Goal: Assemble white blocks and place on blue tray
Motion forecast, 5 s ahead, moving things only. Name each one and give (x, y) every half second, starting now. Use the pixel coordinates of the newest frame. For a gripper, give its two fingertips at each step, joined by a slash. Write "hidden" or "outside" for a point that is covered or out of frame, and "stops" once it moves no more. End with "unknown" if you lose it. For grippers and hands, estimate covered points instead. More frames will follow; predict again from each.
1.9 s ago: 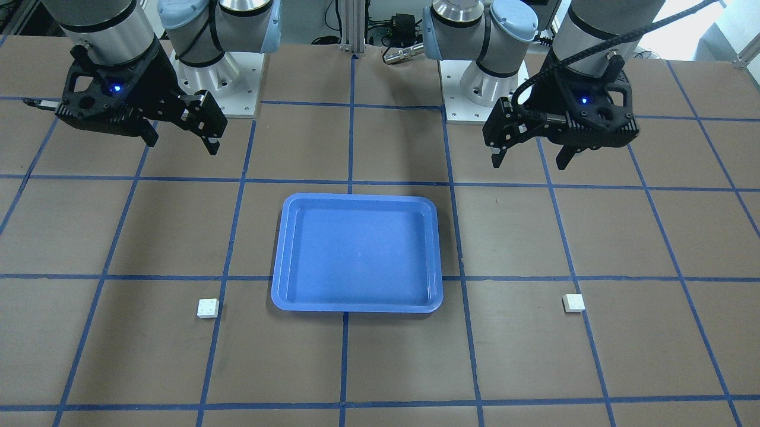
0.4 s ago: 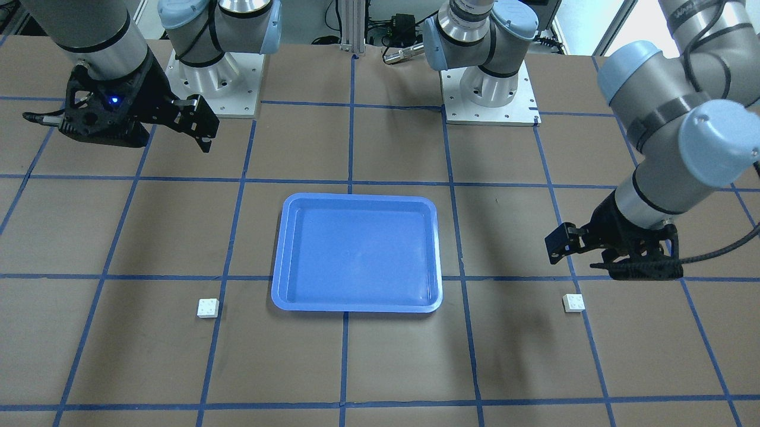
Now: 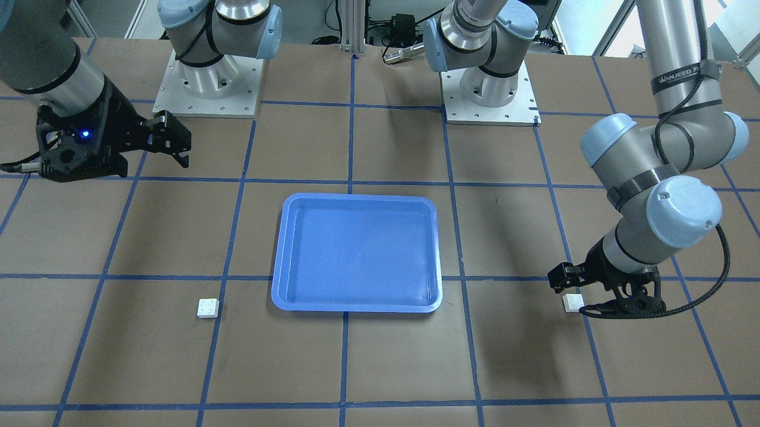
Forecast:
small white block: (574, 302) (574, 302) (574, 303) (576, 304) (578, 305) (518, 292) hidden hidden hidden hidden hidden
robot's left gripper: (601, 292)/(556, 295) (612, 309)/(569, 308) (602, 313)/(562, 310) (588, 311)/(566, 311) (584, 312)/(568, 312) (532, 303)/(515, 301) (437, 274)/(420, 272) (374, 251)/(357, 252) (371, 253)/(355, 254) (365, 254)/(350, 255) (363, 254)/(346, 255)
robot's right gripper: (185, 163)/(129, 172) (162, 218)/(107, 238) (161, 242)/(114, 278) (165, 250)/(128, 291) (172, 263)/(144, 307) (179, 270)/(161, 316) (188, 286)/(174, 332) (201, 291)/(190, 337) (205, 291)/(195, 335) (208, 290)/(200, 331) (211, 292)/(204, 326)

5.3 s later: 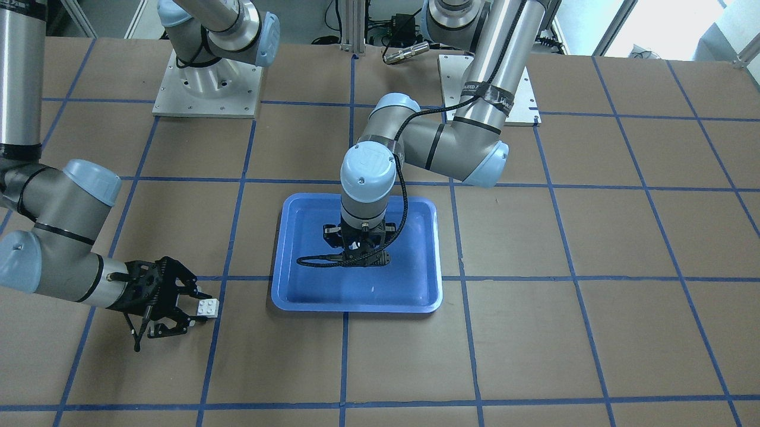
small white block: (208, 308) (234, 294) (259, 280) (285, 265) (311, 254) (328, 249) (338, 248) (340, 247) (343, 246) stops
robot's left gripper: (364, 256)/(343, 257) (370, 258)/(340, 258) (391, 262)/(370, 263) (375, 257)/(374, 257) stops
robot's right gripper: (211, 298)/(207, 320) (209, 300)/(205, 318) (228, 282)/(224, 300) (286, 258)/(284, 275) (313, 246)/(312, 262) (328, 241)/(327, 256) (338, 241)/(338, 256) (340, 242)/(339, 257) (343, 240)/(342, 255) stops

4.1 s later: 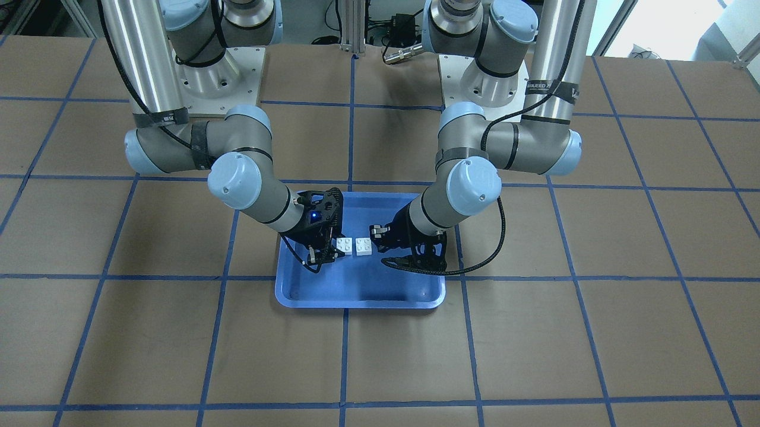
robot's left gripper: (376, 255)/(376, 255) (375, 255)/(375, 255) (375, 255)/(375, 255) (375, 255)/(375, 255) (373, 254)/(373, 254) (369, 254)/(368, 254) (371, 256)/(371, 256) (395, 263)/(395, 263) (455, 248)/(455, 248) (526, 195)/(525, 195) (554, 165)/(542, 163)
robot's right gripper: (344, 239)/(343, 254) (346, 238)/(345, 253) (349, 237)/(348, 252) (350, 230)/(347, 256) (347, 222)/(337, 260) (323, 218)/(296, 254) (265, 201)/(219, 230) (218, 171)/(161, 181) (210, 151)/(153, 149) (201, 145)/(144, 136) (199, 144)/(142, 134)

